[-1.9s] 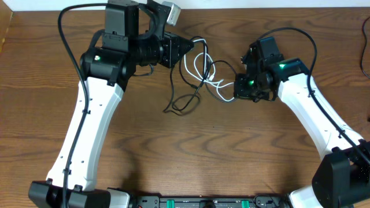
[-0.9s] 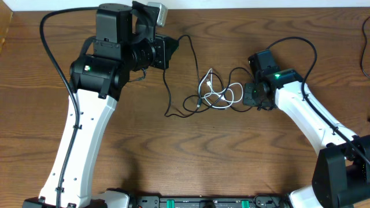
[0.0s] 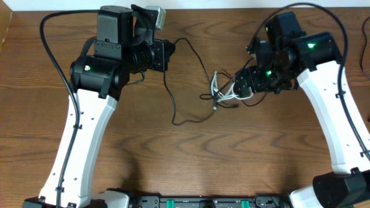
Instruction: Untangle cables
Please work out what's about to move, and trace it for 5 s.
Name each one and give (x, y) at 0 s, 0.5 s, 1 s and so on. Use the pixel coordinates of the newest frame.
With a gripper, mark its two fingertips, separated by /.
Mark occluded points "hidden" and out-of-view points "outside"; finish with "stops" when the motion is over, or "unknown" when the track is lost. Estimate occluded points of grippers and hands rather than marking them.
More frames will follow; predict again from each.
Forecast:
white cable: (225, 92) (238, 94) (237, 109) (239, 109) (241, 110) (237, 109) (237, 109) (236, 108) (233, 105) (232, 102) (221, 91)
black cable: (204, 90) (215, 98) (212, 108) (208, 112) (203, 116) (205, 118) (207, 119) (208, 119) (207, 114) (208, 112) (197, 101)
robot's left gripper: (174, 47)/(175, 48) (193, 69)/(194, 70) (191, 72)/(192, 72) (180, 71)/(183, 71) (186, 76)/(200, 80) (203, 80)/(217, 90) (211, 87)/(222, 96) (220, 90)/(221, 91) (221, 85)/(222, 86) (197, 74)/(198, 75) (167, 67)/(169, 67)
robot's right gripper: (235, 89)/(262, 84) (229, 66)/(254, 64) (227, 109)/(255, 104) (215, 124)/(237, 112) (216, 120)/(238, 109) (221, 105)/(243, 100) (220, 104)/(241, 99) (219, 101)/(239, 97) (223, 96)/(241, 94) (246, 82)/(262, 84) (250, 78)/(272, 80)

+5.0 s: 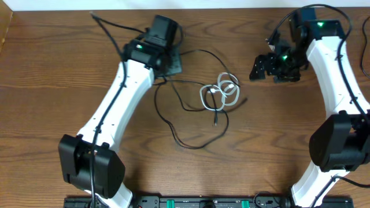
white cable: (221, 91) (210, 86) (208, 85) (206, 84) (206, 87) (209, 86) (210, 86) (214, 82) (215, 83) (214, 83) (198, 86)
black cable: (197, 101) (188, 99) (187, 98) (188, 100) (195, 104) (197, 105) (197, 105) (201, 102) (203, 102) (204, 103) (194, 102)
robot's left gripper: (167, 67)/(169, 67) (160, 68)/(161, 68) (154, 67)/(155, 67) (159, 84)/(164, 83) (173, 88)/(189, 87) (180, 88)/(198, 88) (179, 94)/(193, 95) (191, 79)/(205, 79) (192, 84)/(206, 85) (196, 90)/(197, 90) (195, 71)/(196, 71)
robot's right gripper: (250, 78)/(272, 80) (221, 87)/(234, 87) (226, 82)/(226, 82) (215, 82)/(226, 83) (205, 82)/(216, 82) (215, 80)/(227, 82) (217, 81)/(229, 84) (233, 79)/(245, 83) (234, 80)/(246, 84) (231, 81)/(243, 85) (209, 81)/(221, 83)

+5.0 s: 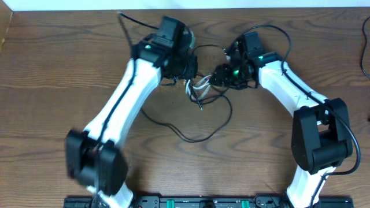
white cable: (198, 86) (197, 81) (192, 72) (190, 66) (204, 84) (212, 95) (212, 95) (212, 95) (209, 94) (199, 88) (202, 85)
black cable: (194, 102) (193, 102) (194, 96) (197, 91) (206, 102) (211, 108) (211, 108) (211, 108) (208, 106) (202, 107) (203, 107)
robot's left gripper: (195, 71)/(196, 71) (206, 65)/(207, 65) (208, 40)/(209, 39) (160, 39)/(160, 38) (133, 58)/(134, 57) (165, 74)/(169, 73) (183, 89)/(192, 88) (193, 97)/(195, 97) (190, 86)/(191, 86) (187, 71)/(189, 71) (204, 59)/(205, 59)
robot's right gripper: (209, 81)/(221, 83) (204, 80)/(215, 82) (210, 82)/(214, 83) (235, 86)/(235, 86) (262, 80)/(262, 80) (242, 80)/(260, 87) (242, 80)/(261, 87) (243, 80)/(261, 88) (234, 84)/(253, 89) (216, 83)/(229, 86) (205, 78)/(215, 81)

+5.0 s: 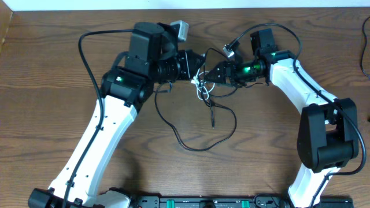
white cable: (202, 85) (199, 87) (201, 88) (204, 82) (198, 91) (199, 88) (200, 85) (198, 86) (198, 87) (196, 87) (191, 91)
black cable: (203, 107) (201, 113) (204, 122) (209, 124) stops
robot's left gripper: (203, 58)/(204, 58) (204, 49)/(204, 49) (209, 41)/(209, 41) (191, 27)/(192, 27) (164, 58)/(165, 58) (175, 52)/(176, 52) (196, 48)/(196, 48) (198, 53)/(198, 54) (195, 51)/(195, 51) (195, 52)/(195, 52) (180, 59)/(181, 58)
robot's right gripper: (204, 77)/(214, 80) (197, 74)/(208, 77) (196, 83)/(209, 85) (205, 84)/(218, 86) (213, 86)/(226, 89) (201, 76)/(213, 79) (194, 69)/(203, 72) (189, 69)/(196, 72) (194, 73)/(201, 77) (204, 74)/(212, 77) (196, 83)/(207, 78)

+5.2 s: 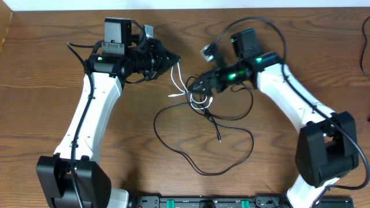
white cable: (190, 92) (189, 93) (188, 94) (187, 94) (187, 94) (189, 93) (188, 91) (197, 89) (205, 90) (212, 91) (212, 92)
robot's left gripper: (179, 59)/(179, 58) (183, 60)/(184, 59) (171, 63)/(172, 62) (156, 70)/(157, 70) (175, 67)/(175, 66) (182, 65)/(182, 64) (178, 59)/(178, 59) (154, 71)/(155, 70) (150, 73)/(151, 72) (185, 82)/(199, 79) (199, 90)/(210, 87)
robot's right gripper: (188, 90)/(199, 82) (181, 88)/(187, 83) (200, 76)/(200, 76) (204, 72)/(209, 72) (189, 83)/(201, 74) (176, 88)/(182, 78) (184, 78)/(184, 78) (210, 68)/(210, 68) (233, 71)/(233, 71) (235, 71)/(235, 71) (236, 72)/(236, 72)

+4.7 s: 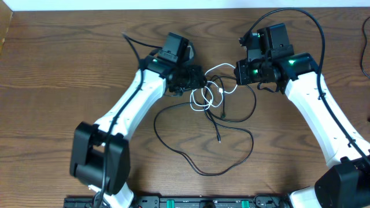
white cable: (212, 91) (212, 92) (209, 87) (208, 90) (207, 93) (205, 95) (205, 95) (205, 95) (205, 95) (204, 95) (199, 86)
robot's left gripper: (194, 85)/(207, 82) (204, 89)/(205, 89) (189, 72)/(190, 71) (173, 51)/(174, 51) (161, 41)/(162, 40) (192, 76)/(195, 76) (190, 92)/(203, 92) (184, 91)/(197, 91) (189, 91)/(200, 92) (193, 94)/(194, 94) (193, 71)/(194, 71)
robot's right gripper: (236, 72)/(236, 72) (236, 72)/(236, 72) (237, 73)/(237, 73) (234, 79)/(234, 79) (234, 78)/(238, 78) (231, 78)/(242, 77) (229, 79)/(244, 77) stops

